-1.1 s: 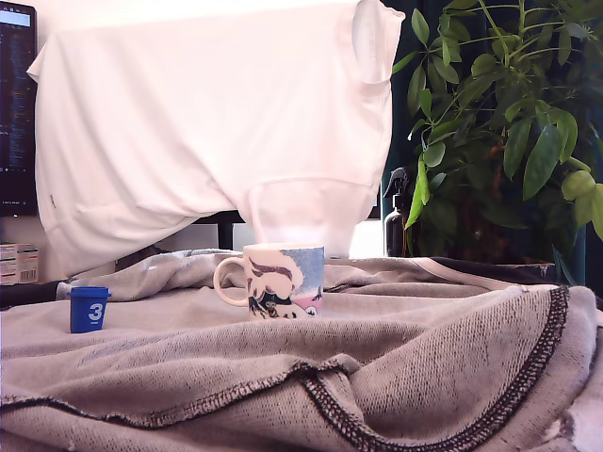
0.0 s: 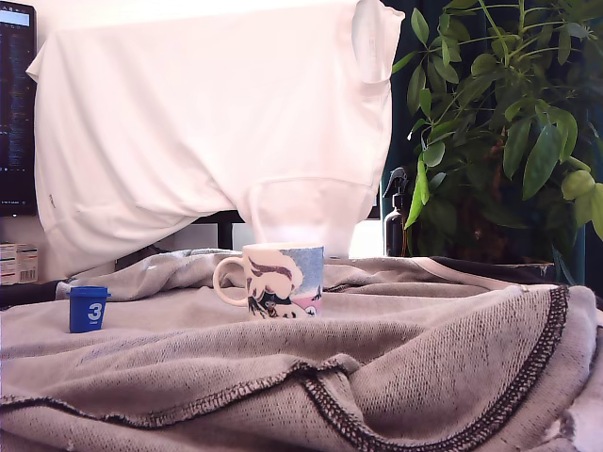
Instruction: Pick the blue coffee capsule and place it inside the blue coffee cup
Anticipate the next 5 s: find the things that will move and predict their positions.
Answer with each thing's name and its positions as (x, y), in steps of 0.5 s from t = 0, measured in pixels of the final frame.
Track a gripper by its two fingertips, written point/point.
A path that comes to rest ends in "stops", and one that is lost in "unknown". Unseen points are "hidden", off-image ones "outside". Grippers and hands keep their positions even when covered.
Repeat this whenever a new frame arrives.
blue coffee capsule: (88, 309) (88, 309) (88, 309) (88, 309) hidden (88, 309) (105, 272) (166, 224) (249, 186) (263, 217) hidden
gripper: outside outside outside/(51, 232) (44, 287)/(107, 278) (68, 317)/(127, 312) (81, 326)/(123, 323) (111, 277)/(129, 274) (181, 198)/(195, 190) (268, 183)/(284, 175) (265, 223)/(283, 215) (260, 231)/(301, 216)

